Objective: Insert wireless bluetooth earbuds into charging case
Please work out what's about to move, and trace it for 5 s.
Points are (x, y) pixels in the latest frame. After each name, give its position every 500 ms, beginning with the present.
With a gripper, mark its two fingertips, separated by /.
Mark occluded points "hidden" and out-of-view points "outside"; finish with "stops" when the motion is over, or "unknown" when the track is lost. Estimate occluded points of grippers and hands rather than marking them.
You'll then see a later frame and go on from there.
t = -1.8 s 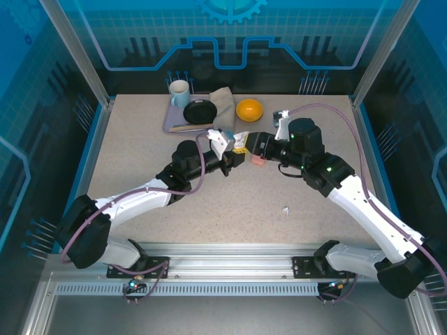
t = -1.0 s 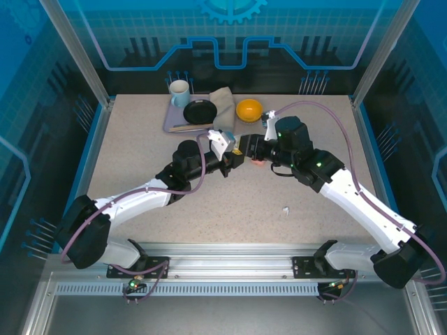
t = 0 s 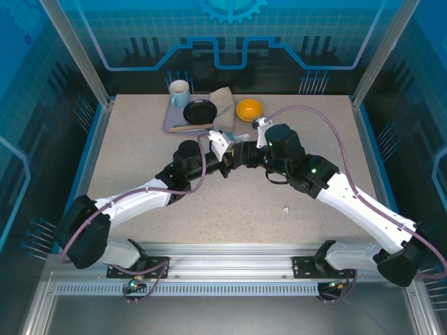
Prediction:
white earbud charging case: (242, 143) (241, 142) (238, 144) (234, 145) (232, 146) (232, 146) (232, 146) (232, 146) (232, 146) (233, 145) (236, 140)
white wireless earbud: hidden (237, 145) (234, 146) (230, 148) (228, 149) (228, 149) (228, 149) (228, 149) (228, 149) (230, 147) (233, 143)
robot's left gripper: (244, 143)/(247, 148) (244, 142)/(247, 147) (238, 144)/(242, 149) (235, 146)/(238, 150) (234, 145)/(237, 150) (234, 145)/(237, 150) (234, 145)/(237, 150) (234, 145)/(237, 150) (234, 146)/(237, 151) (233, 146)/(237, 150) (239, 140)/(243, 144)
robot's right gripper: (237, 143)/(244, 143) (253, 134)/(265, 136) (279, 173)/(296, 180) (285, 204)/(301, 208) (279, 204)/(291, 204) (282, 207)/(293, 207) (282, 207)/(290, 207) (283, 207)/(289, 207) (280, 194)/(285, 194) (276, 160)/(282, 161) (260, 114)/(266, 113)

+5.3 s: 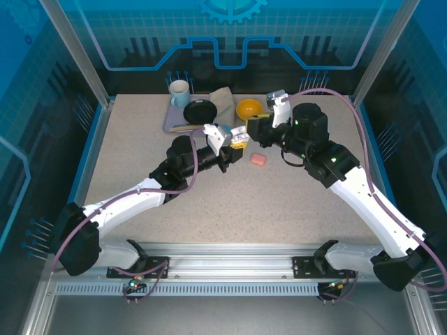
white earbud charging case: (240, 135) (240, 135) (240, 135) (240, 135) (240, 135) (241, 134) (241, 133) (243, 137) (245, 140) (243, 142) (241, 151)
robot's left gripper: (242, 136)/(246, 140) (243, 136)/(246, 140) (243, 136)/(247, 140) (243, 135)/(247, 139) (243, 135)/(247, 139) (245, 135)/(248, 139) (245, 134)/(248, 139) (246, 137)/(249, 141) (246, 140)/(250, 144) (247, 143)/(250, 148) (241, 144)/(245, 148)
robot's right gripper: (249, 116)/(255, 115) (247, 123)/(252, 121) (248, 125)/(253, 123) (248, 126)/(253, 125) (246, 127)/(252, 125) (245, 127)/(253, 124) (247, 123)/(263, 118) (254, 100)/(270, 100) (241, 120)/(252, 120) (255, 135)/(265, 135) (277, 151)/(289, 155)

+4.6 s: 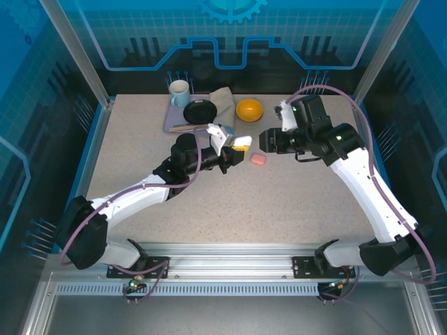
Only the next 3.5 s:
white earbud charging case: (243, 142) (241, 153) (240, 169) (237, 177) stops
robot's left gripper: (244, 140)/(248, 144) (240, 151)/(244, 153) (242, 180)/(245, 180) (232, 182)/(242, 181) (193, 160)/(215, 156) (157, 147)/(184, 150) (141, 156)/(166, 156) (143, 155)/(166, 155)
robot's right gripper: (263, 138)/(274, 138) (277, 157)/(289, 162) (279, 163)/(291, 168) (280, 162)/(293, 167) (286, 153)/(310, 163) (307, 154)/(334, 159) (307, 158)/(332, 163) (296, 155)/(320, 156)

